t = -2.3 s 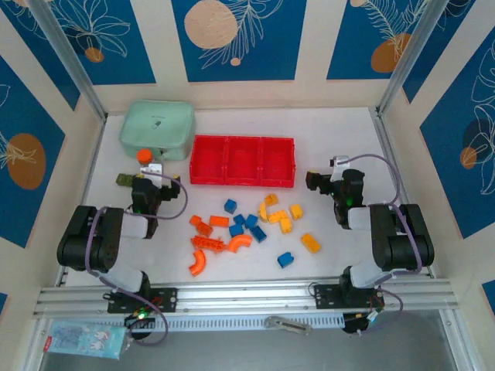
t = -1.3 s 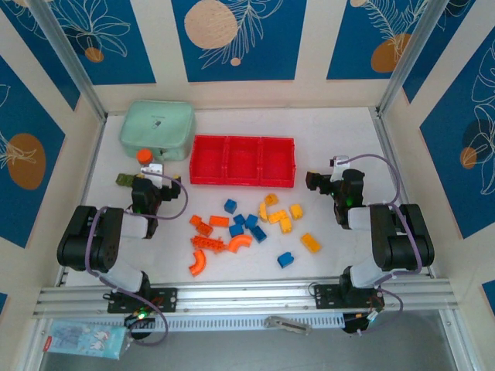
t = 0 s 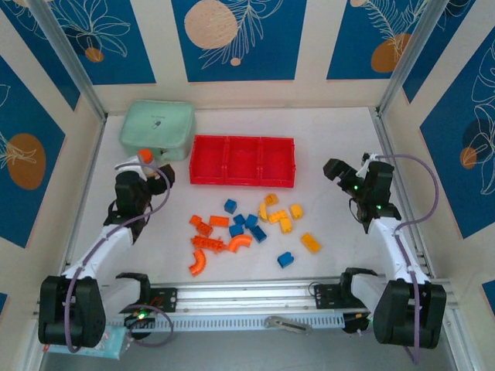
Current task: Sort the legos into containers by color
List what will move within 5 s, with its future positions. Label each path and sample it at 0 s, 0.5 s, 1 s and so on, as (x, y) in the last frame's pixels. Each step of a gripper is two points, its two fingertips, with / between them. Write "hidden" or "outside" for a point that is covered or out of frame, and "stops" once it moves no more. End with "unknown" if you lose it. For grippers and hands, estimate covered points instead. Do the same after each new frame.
blue square lego brick: (230, 206) (230, 206) hidden hidden hidden hidden hidden hidden hidden hidden (207, 162)
robot's left gripper: (141, 176)/(166, 167) (160, 193)/(181, 184) (193, 206)/(217, 205) (218, 205)/(239, 210) (223, 205)/(238, 209) (225, 205)/(233, 207) (212, 183)/(220, 184) (202, 159)/(209, 159) (201, 158)/(215, 158) (210, 186)/(226, 187) (224, 215)/(241, 219)
robot's right gripper: (330, 164)/(349, 177) (294, 182)/(316, 189) (265, 208)/(288, 209) (260, 212)/(283, 213) (262, 211)/(286, 213) (262, 212)/(285, 213) (256, 205)/(279, 207) (258, 195)/(280, 199) (259, 190)/(281, 194) (265, 204)/(288, 207) (267, 221)/(291, 224)

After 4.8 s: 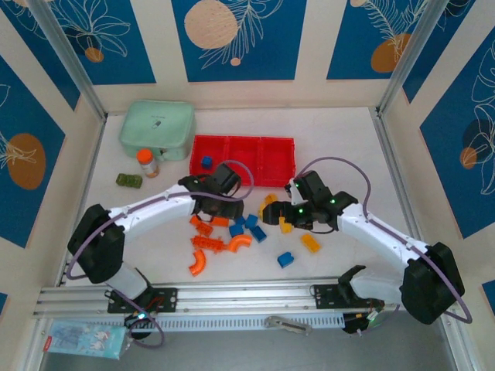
blue square lego brick: (236, 230) hidden hidden hidden hidden hidden hidden hidden (207, 153) stops
robot's left gripper: (220, 209)/(237, 212) (226, 226)/(245, 229) (227, 232)/(246, 233) (230, 229)/(244, 230) (230, 222)/(242, 223) (212, 189)/(224, 189) (204, 151)/(216, 150) (204, 147)/(217, 146) (202, 148)/(218, 147) (220, 195)/(238, 195) (228, 213)/(246, 211)
robot's right gripper: (266, 219)/(290, 222) (270, 225)/(293, 228) (271, 222)/(294, 226) (271, 222)/(294, 226) (270, 220)/(292, 223) (259, 206)/(280, 208) (253, 194)/(274, 198) (256, 185)/(278, 189) (261, 183)/(283, 187) (267, 208)/(288, 212) (267, 217)/(289, 221)

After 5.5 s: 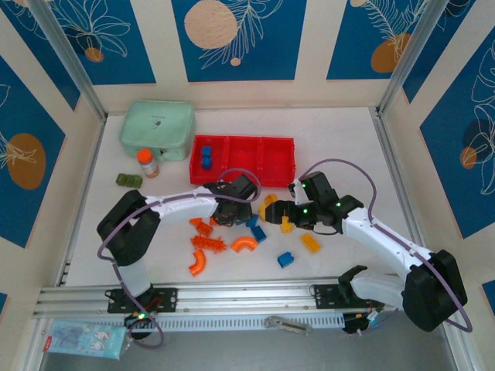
small blue lego brick: (239, 219) (240, 220) (240, 220) (240, 220) hidden (216, 155) stops
robot's left gripper: (230, 218)/(246, 215) (237, 215)/(250, 213) (235, 217)/(245, 216) (235, 216)/(242, 216) (213, 179)/(221, 178) (205, 150)/(216, 148) (209, 156)/(224, 153) (239, 199)/(256, 202) (250, 215)/(268, 222) (249, 215)/(265, 222) (251, 217)/(260, 221)
robot's right gripper: (268, 217)/(290, 221) (267, 217)/(289, 220) (267, 217)/(289, 220) (268, 216)/(289, 219) (262, 207)/(284, 209) (261, 201)/(283, 204) (265, 200)/(287, 204) (274, 213)/(296, 219) (284, 226)/(307, 234) stops

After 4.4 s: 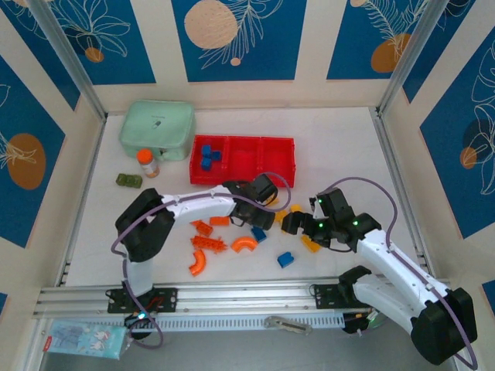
robot's left gripper: (249, 215)/(267, 223) (251, 217)/(260, 222) (245, 210)/(252, 213) (213, 169)/(221, 169) (203, 158)/(215, 158) (202, 162)/(217, 161) (220, 192)/(238, 195) (239, 222)/(257, 228) (250, 227)/(270, 234) (251, 231)/(269, 238) (252, 231)/(266, 237)
robot's right gripper: (285, 227)/(308, 235) (285, 226)/(308, 235) (283, 224)/(305, 232) (268, 214)/(290, 219) (267, 211)/(289, 217) (267, 210)/(290, 216) (271, 218)/(294, 224) (281, 231)/(304, 238) (284, 229)/(307, 238) stops

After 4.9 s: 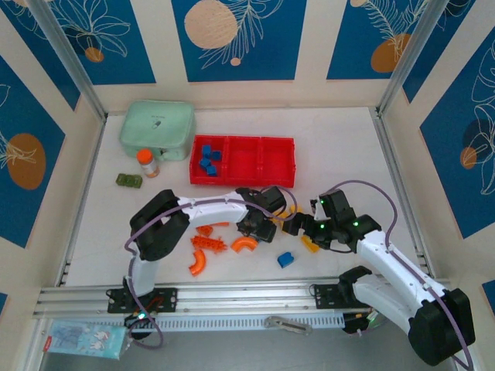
blue rectangular lego brick: (258, 233) hidden hidden hidden hidden (215, 155) stops
blue rounded lego brick: (285, 260) (285, 260) (285, 260) (285, 260) (285, 260) (285, 260) (285, 260) (285, 260) (285, 260) (283, 253) (277, 241)
robot's left gripper: (251, 231)/(267, 238) (250, 226)/(265, 231) (208, 181)/(223, 183) (198, 153)/(212, 153) (199, 150)/(216, 150) (218, 172)/(237, 174) (244, 208)/(263, 216) (268, 238)/(285, 251) (274, 253)/(289, 266) (276, 257)/(287, 267) (280, 257)/(286, 263)
robot's right gripper: (286, 228)/(307, 238) (285, 227)/(306, 236) (272, 214)/(293, 220) (263, 205)/(285, 211) (261, 201)/(284, 207) (270, 202)/(293, 208) (286, 220)/(310, 227) (298, 228)/(323, 239) (306, 230)/(331, 245) (307, 225)/(331, 240) (307, 224)/(331, 239)

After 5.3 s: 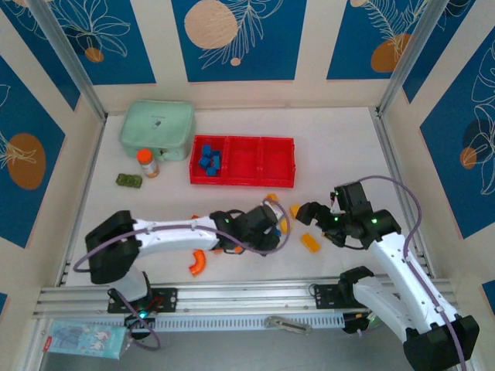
blue rounded lego brick: (274, 233) hidden hidden hidden (217, 151) stops
orange curved lego piece: (244, 243) (244, 243) (244, 243) (244, 243) (244, 243) (244, 243) (244, 243) (244, 243) (244, 234) (244, 222) (244, 206)
robot's left gripper: (267, 237)/(274, 241) (218, 183)/(226, 184) (203, 153)/(210, 152) (199, 150)/(214, 149) (194, 166)/(212, 164) (197, 213)/(221, 215) (191, 224)/(217, 225) (190, 225)/(216, 224) (188, 226)/(215, 225) (187, 225)/(214, 224) (178, 203)/(206, 201)
robot's right gripper: (301, 218)/(323, 233) (270, 205)/(293, 212) (258, 199)/(281, 204) (260, 200)/(283, 204) (257, 215)/(282, 213) (255, 242)/(278, 232) (251, 258)/(269, 244) (247, 252)/(262, 238) (248, 250)/(257, 241) (250, 243)/(257, 237) (254, 182)/(262, 179)

